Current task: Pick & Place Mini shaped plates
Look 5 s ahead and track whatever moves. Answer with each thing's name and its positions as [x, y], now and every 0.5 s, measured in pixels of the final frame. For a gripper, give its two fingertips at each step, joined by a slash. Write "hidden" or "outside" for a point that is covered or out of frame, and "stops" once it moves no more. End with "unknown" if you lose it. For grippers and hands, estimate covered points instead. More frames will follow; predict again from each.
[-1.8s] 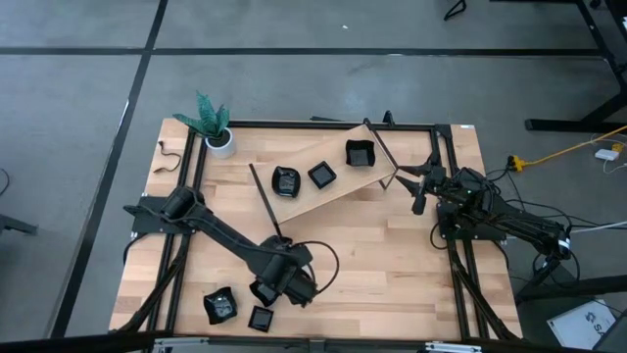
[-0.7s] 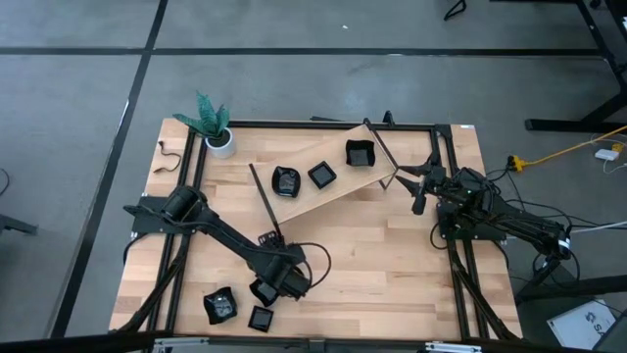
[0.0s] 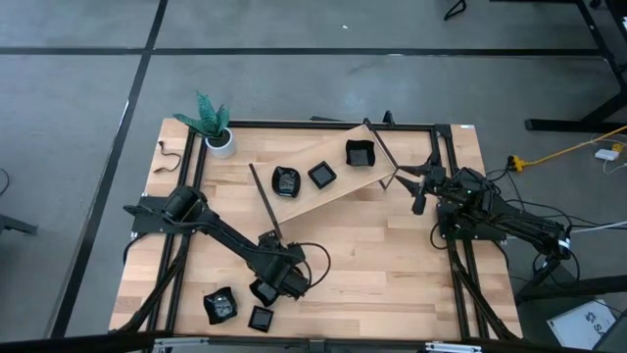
black wavy mini plate: [294, 260] [297, 260] [304, 263] [316, 259] [326, 241] [326, 222] [316, 202] [303, 185] [290, 181] stops
robot's left gripper: [285, 257]/[285, 257] [293, 259]/[293, 259] [307, 260]/[307, 260] [326, 264]/[326, 264] [334, 254]/[334, 254] [335, 235]/[335, 235] [329, 211]/[329, 211] [320, 194]/[320, 194] [301, 182]/[301, 182] [301, 174]/[301, 175] [299, 176]/[300, 176]

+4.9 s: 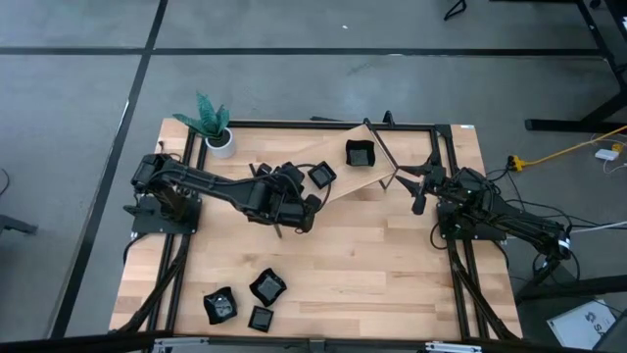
robot's left gripper: [299, 175]/[299, 175] [296, 174]/[302, 178] [292, 177]/[297, 183] [275, 175]/[280, 180] [276, 172]/[276, 173] [274, 169]/[274, 169] [281, 181]/[281, 181] [289, 191]/[289, 191] [304, 188]/[304, 188] [296, 182]/[296, 182] [302, 187]/[302, 187]

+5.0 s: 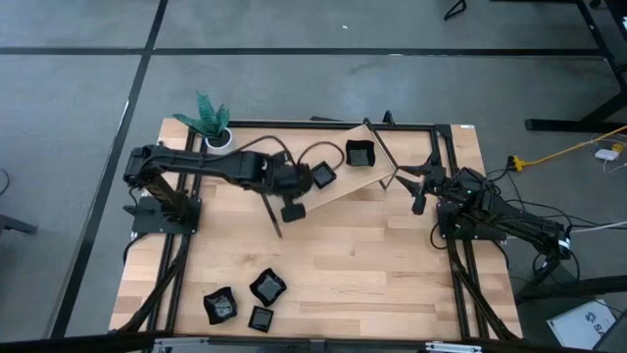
robot's left gripper: [302, 187]/[302, 187] [301, 225]/[301, 225] [275, 253]/[275, 253] [250, 276]/[250, 276] [239, 290]/[240, 291] [231, 292]/[234, 298] [229, 305]/[230, 308] [222, 317]/[222, 317] [224, 309]/[224, 309] [231, 300]/[231, 300] [243, 276]/[243, 276]

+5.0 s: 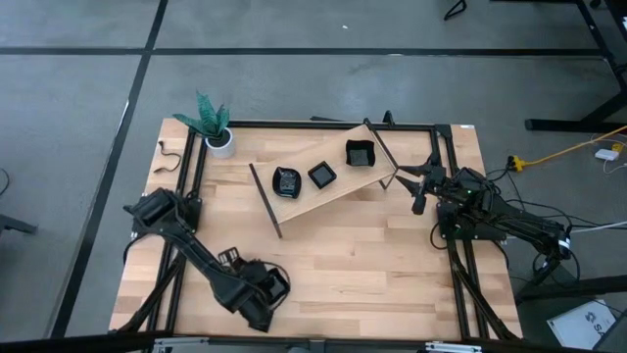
robot's left gripper: [243, 276]/[243, 276] [253, 254]/[253, 254] [259, 239]/[259, 240] [260, 242]/[262, 247] [267, 237]/[271, 244] [259, 238]/[264, 245] [248, 248]/[253, 253] [240, 246]/[246, 252] stops

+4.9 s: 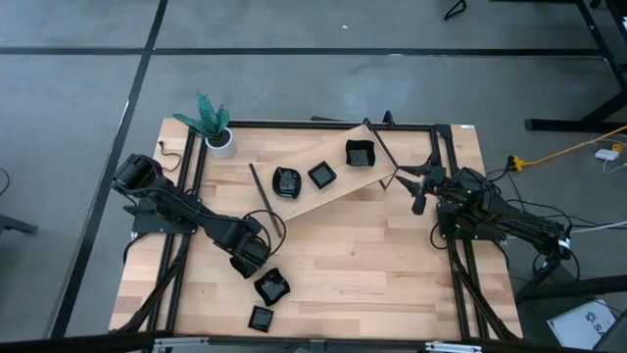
small black dish: hidden hidden hidden [267, 253] [274, 241] [277, 202] [280, 178] [284, 179] stops
robot's left gripper: [243, 248]/[243, 249] [248, 244]/[248, 244] [254, 234]/[254, 234] [256, 242]/[256, 242] [265, 236]/[265, 237] [262, 191]/[262, 191] [267, 170]/[267, 170] [272, 175]/[272, 175] [271, 175]/[273, 176] [269, 171]/[276, 175] [271, 166]/[278, 170]

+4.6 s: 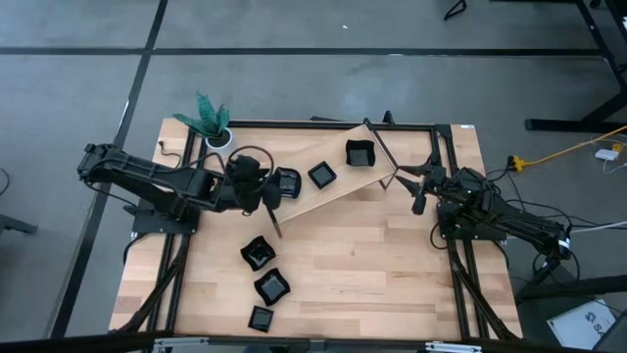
robot's left gripper: [271, 170]/[278, 174] [271, 165]/[278, 170] [273, 172]/[279, 177] [286, 225]/[289, 233] [281, 261]/[283, 269] [273, 262]/[276, 269] [269, 262]/[271, 267] [264, 262]/[267, 267] [262, 261]/[263, 264] [268, 267]/[268, 267] [284, 267]/[284, 267]

